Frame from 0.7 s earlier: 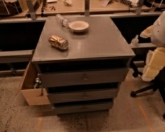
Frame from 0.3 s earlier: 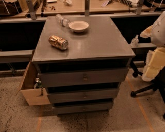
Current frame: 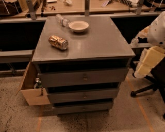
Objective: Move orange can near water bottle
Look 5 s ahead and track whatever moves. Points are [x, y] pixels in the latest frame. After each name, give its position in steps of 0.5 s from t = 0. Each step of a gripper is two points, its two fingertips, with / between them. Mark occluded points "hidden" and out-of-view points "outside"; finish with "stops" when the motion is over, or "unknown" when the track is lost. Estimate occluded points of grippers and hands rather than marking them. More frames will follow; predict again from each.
robot gripper: [137, 76]/[137, 36] [116, 66]/[124, 33] [99, 63]/[112, 32] [85, 60]/[103, 32] [77, 56]/[97, 30] [71, 53]/[92, 30] [64, 52]/[85, 30] [59, 51]/[81, 32] [56, 51]/[78, 33] [55, 52]/[77, 34] [57, 50]/[73, 36]

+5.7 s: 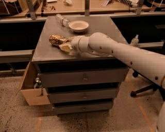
orange can: [59, 42] [61, 37] [62, 33] [64, 31] [64, 30] [64, 30] [66, 29] [67, 29] stops
white paper bowl: [79, 26] [79, 26] [79, 26] [79, 26] [79, 26] [79, 26] [79, 26] [81, 25] [83, 25] stops
robot gripper: [60, 46]/[67, 39] [60, 42]/[69, 35] [61, 38]/[70, 32] [62, 35]/[71, 30] [62, 35]/[71, 29] [62, 34]/[71, 29] [64, 33]/[72, 28] [61, 35]/[75, 27] [58, 37]/[78, 27] [59, 37]/[81, 27] [65, 38]/[92, 28]

